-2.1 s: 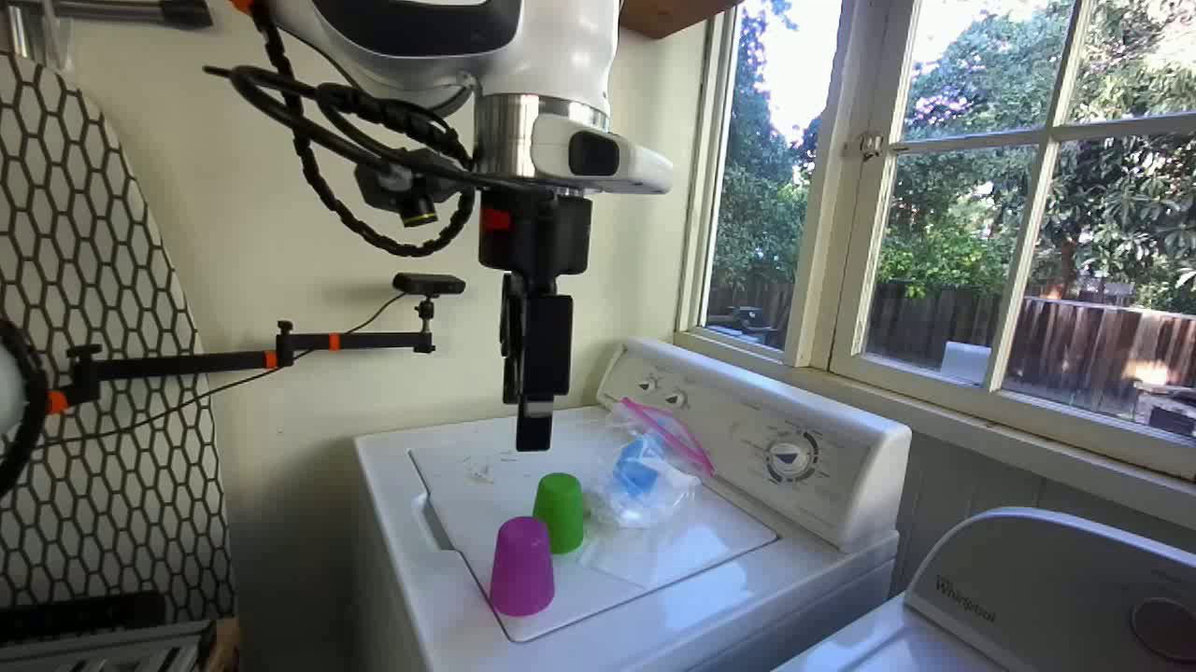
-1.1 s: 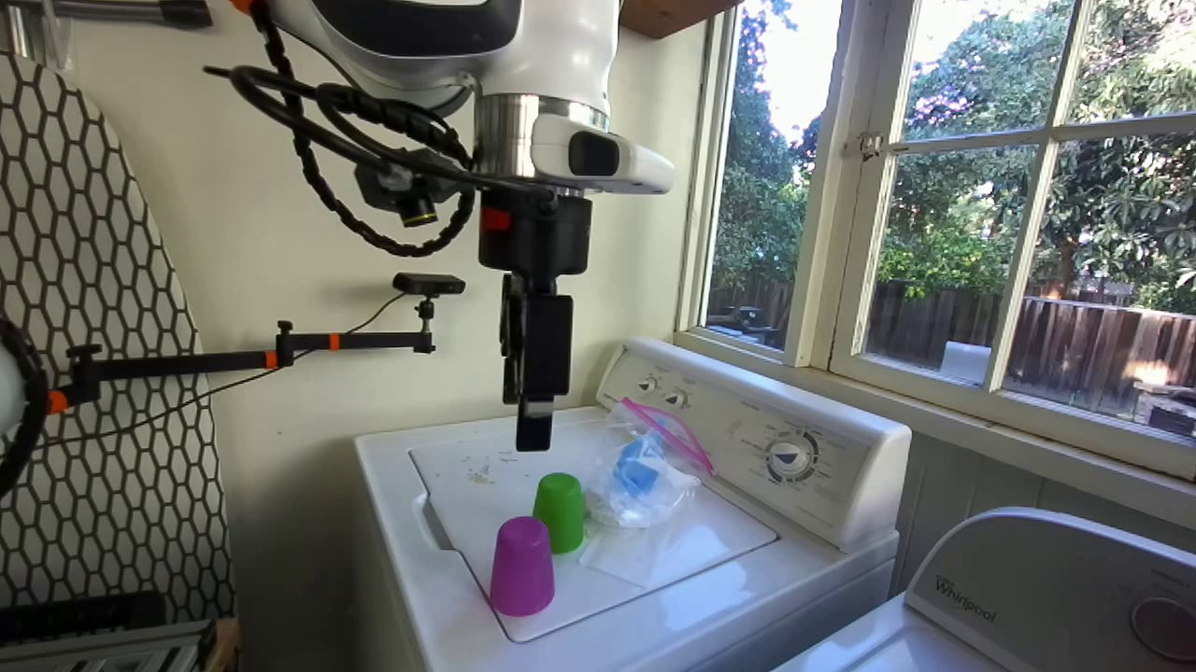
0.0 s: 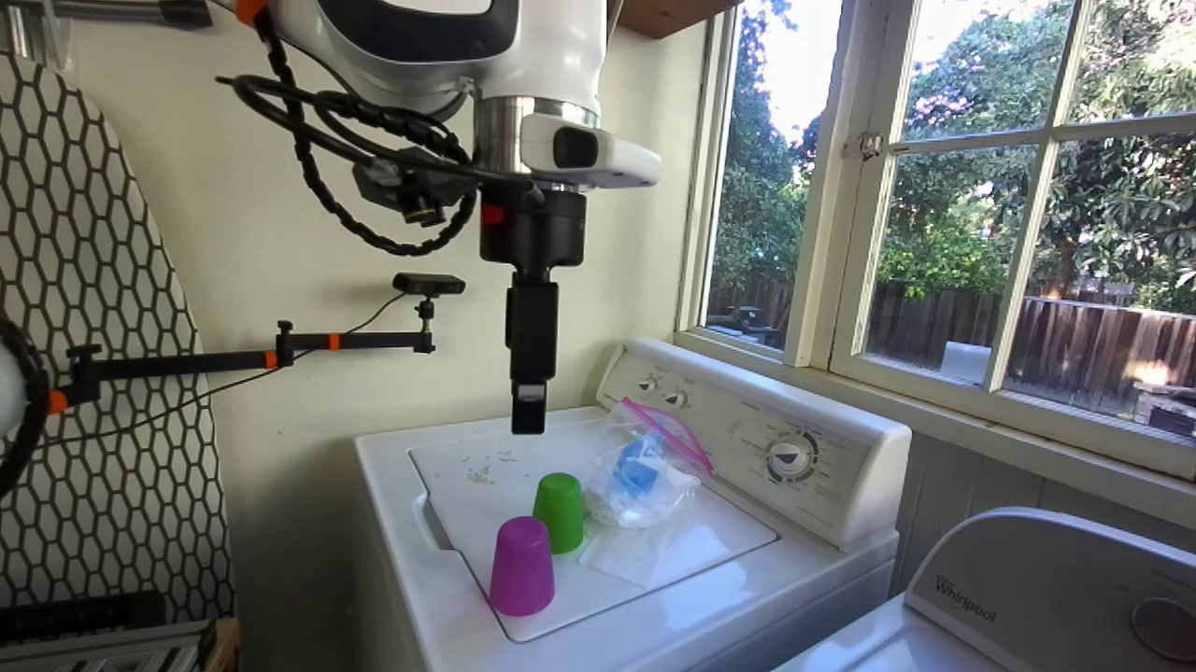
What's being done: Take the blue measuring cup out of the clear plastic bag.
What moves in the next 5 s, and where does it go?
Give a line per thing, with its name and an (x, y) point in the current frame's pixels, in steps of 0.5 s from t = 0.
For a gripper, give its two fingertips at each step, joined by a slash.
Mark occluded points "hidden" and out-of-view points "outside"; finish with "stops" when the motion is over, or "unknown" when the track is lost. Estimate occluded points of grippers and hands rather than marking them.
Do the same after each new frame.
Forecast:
gripper: (530, 434)/(524, 400) (546, 374)/(534, 350) (548, 376)/(539, 351) (535, 378)/(549, 346) (564, 382)/(575, 343) (568, 391)/(575, 352) (569, 376)/(576, 335) (634, 341)/(629, 295) (651, 365)/(637, 318) stops

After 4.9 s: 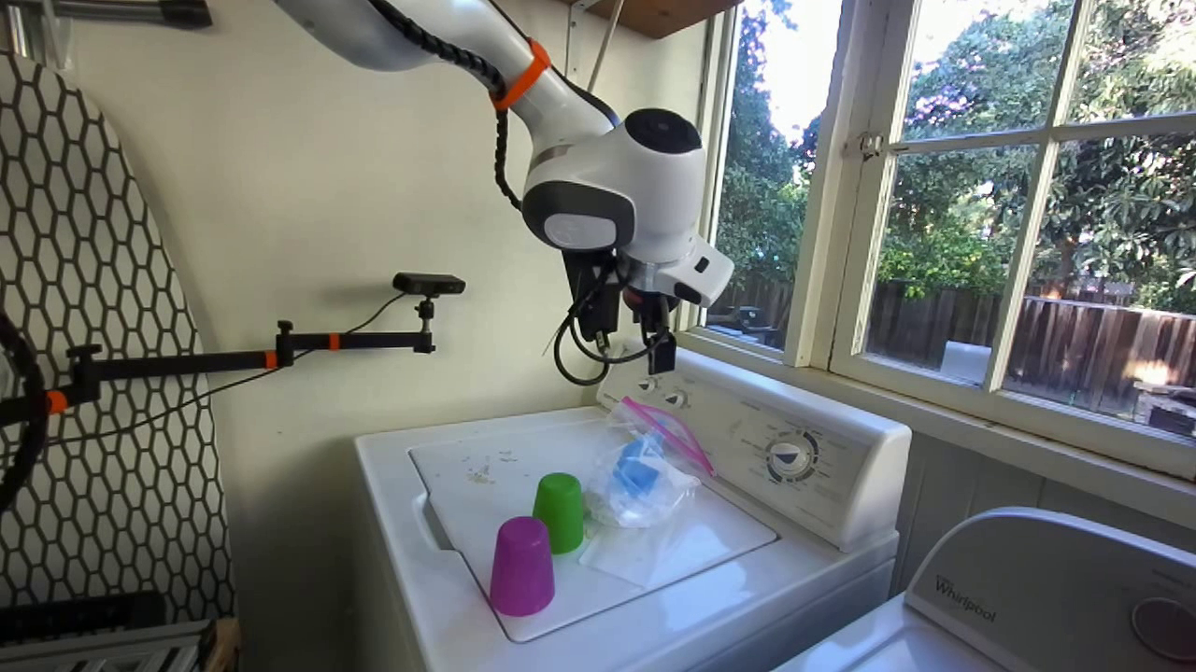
gripper: (655, 373)/(639, 326) (659, 371)/(641, 328) (656, 378)/(646, 362) (655, 380)/(654, 379) (665, 392)/(664, 392) (670, 410)/(670, 410) (660, 420)/(660, 420) (642, 423)/(642, 422) (640, 419)/(637, 415) (647, 428)/(631, 406) (651, 430)/(626, 399)

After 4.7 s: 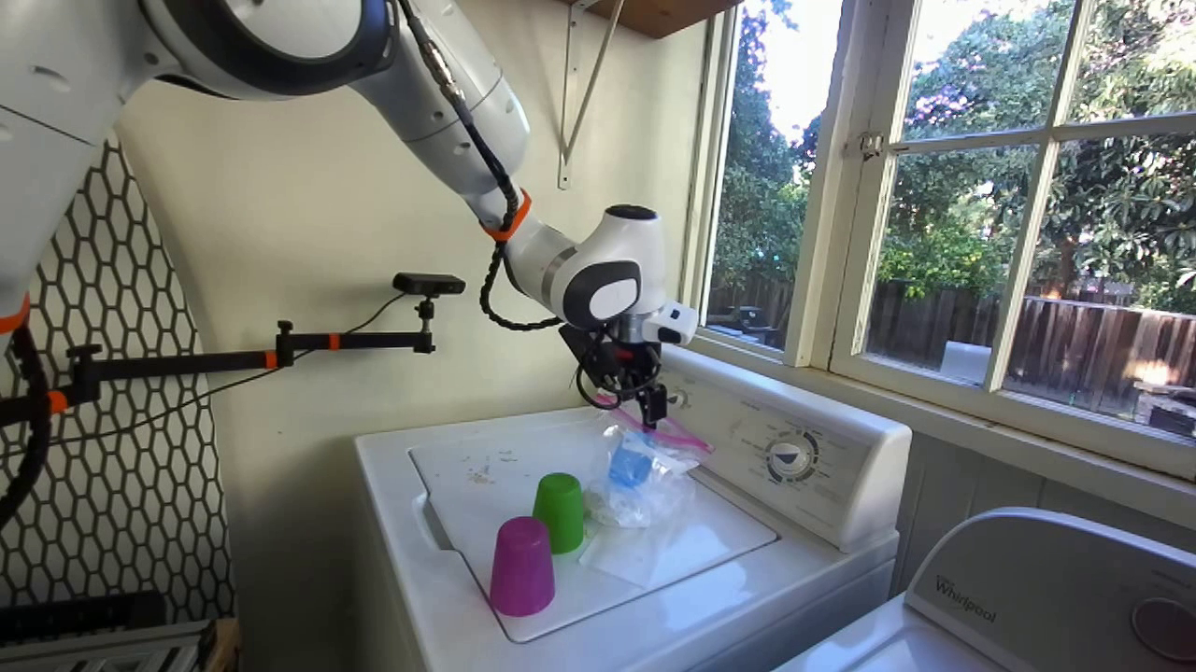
blue measuring cup: (632, 459) (630, 459) (630, 459) (630, 459) (630, 459) (630, 459) (630, 461) (637, 459) (647, 456) (657, 454) (647, 459)
gripper: (649, 430)/(628, 402) (650, 430)/(626, 400) (643, 427)/(630, 412) (648, 434)/(623, 406) (658, 433)/(629, 408) (656, 438)/(626, 415) (654, 445)/(624, 425) (648, 447)/(633, 437) (649, 444)/(645, 441) (675, 432)/(671, 429) (688, 423)/(684, 419)

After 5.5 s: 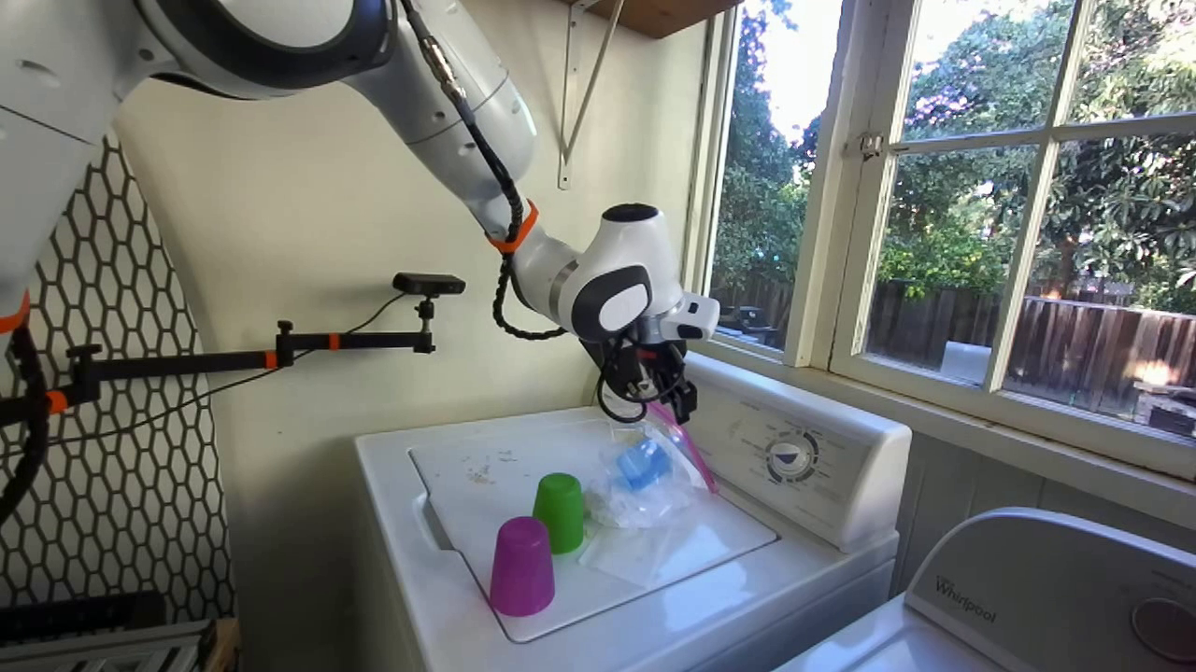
gripper: (682, 421)/(667, 403) (676, 431)/(650, 400) (694, 427)/(681, 412) (682, 418)/(682, 418) (669, 426)/(668, 425) (680, 443)/(674, 437) (690, 453)/(672, 432) (700, 456)/(681, 434) (701, 458)/(678, 430) (702, 447)/(680, 421) (694, 435)/(677, 414)

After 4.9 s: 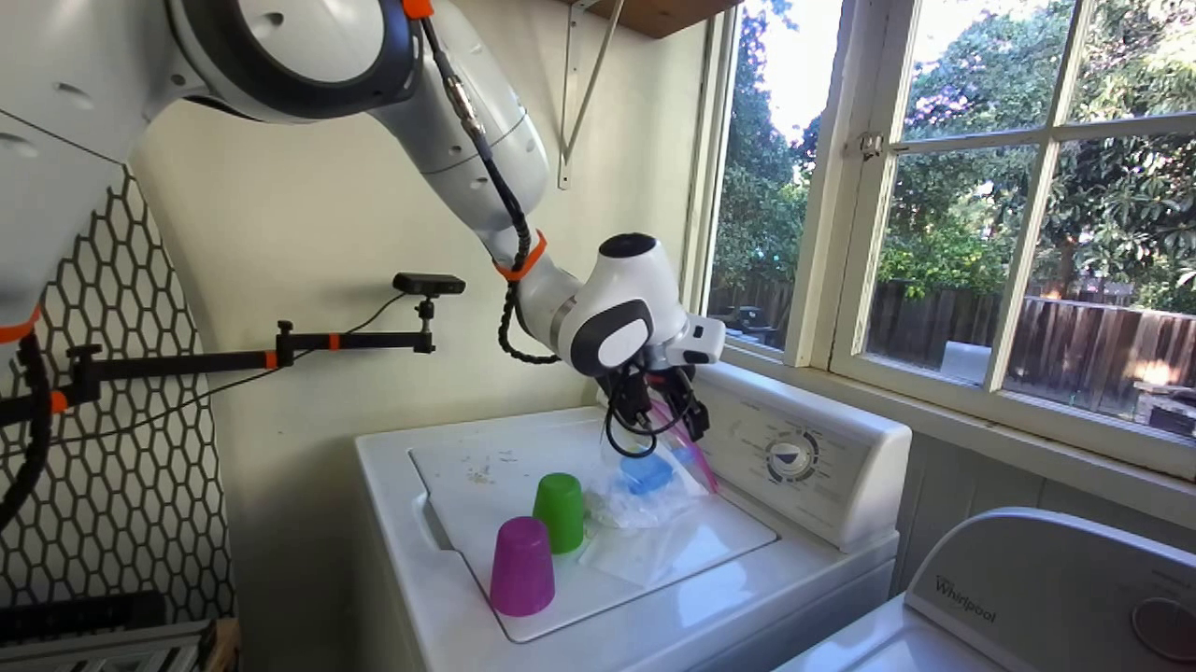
blue measuring cup: (652, 467) (652, 467) (653, 467) (654, 470) (656, 475) (656, 476) (658, 477) (670, 473) (692, 456) (703, 430) (708, 404)
clear plastic bag with pink zipper: (648, 472) (648, 472) (648, 472) (648, 473) (648, 476) (648, 478) (649, 480) (653, 479) (665, 476) (673, 470) (673, 465)
gripper: (697, 438)/(678, 416) (692, 431)/(674, 410) (689, 438)/(671, 415) (675, 450)/(657, 427) (684, 460)/(663, 434) (675, 468)/(655, 442) (666, 472)/(654, 457) (669, 466)/(667, 464) (696, 446)/(695, 444) (700, 416)/(699, 414) (709, 394)/(709, 392)

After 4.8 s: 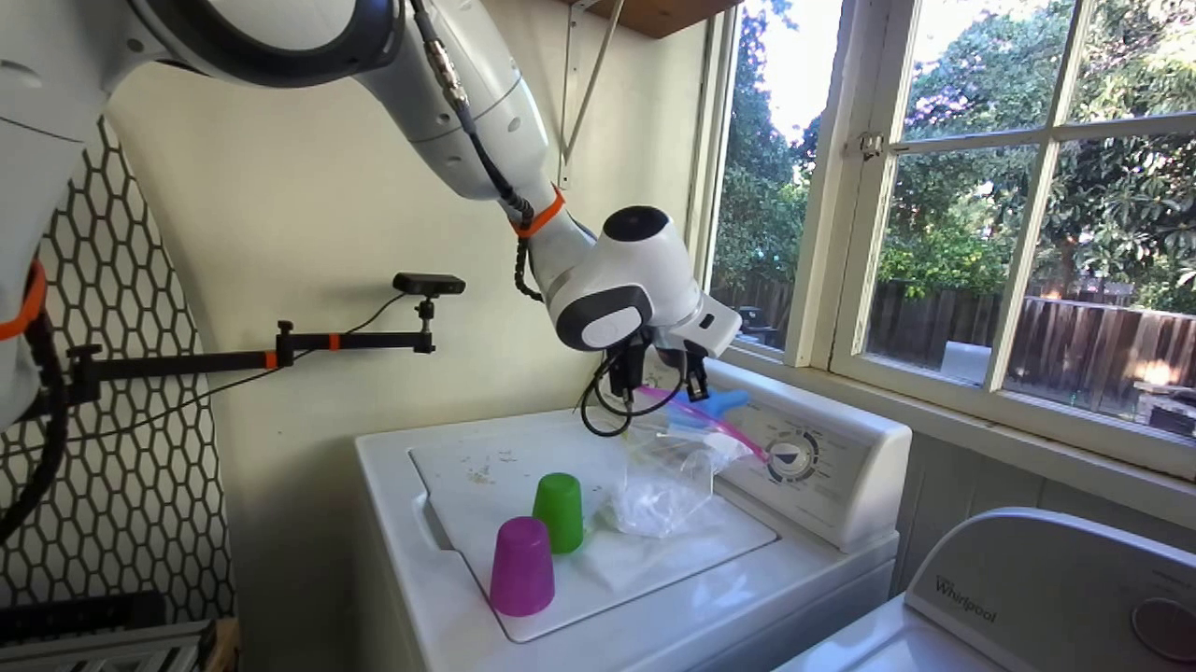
blue measuring cup: (703, 411) (715, 395) (702, 370) (682, 343) (649, 344) (622, 350) (602, 360) (585, 370) (584, 367) (578, 367) (570, 373)
gripper: (702, 398)/(702, 396) (719, 386)/(718, 384) (718, 353)/(718, 351) (687, 326)/(687, 324) (646, 335)/(645, 333) (620, 342)/(619, 340) (591, 358)/(590, 357) (582, 360)/(581, 359) (581, 359)/(580, 358) (575, 360)/(573, 359) (567, 370)/(564, 370)

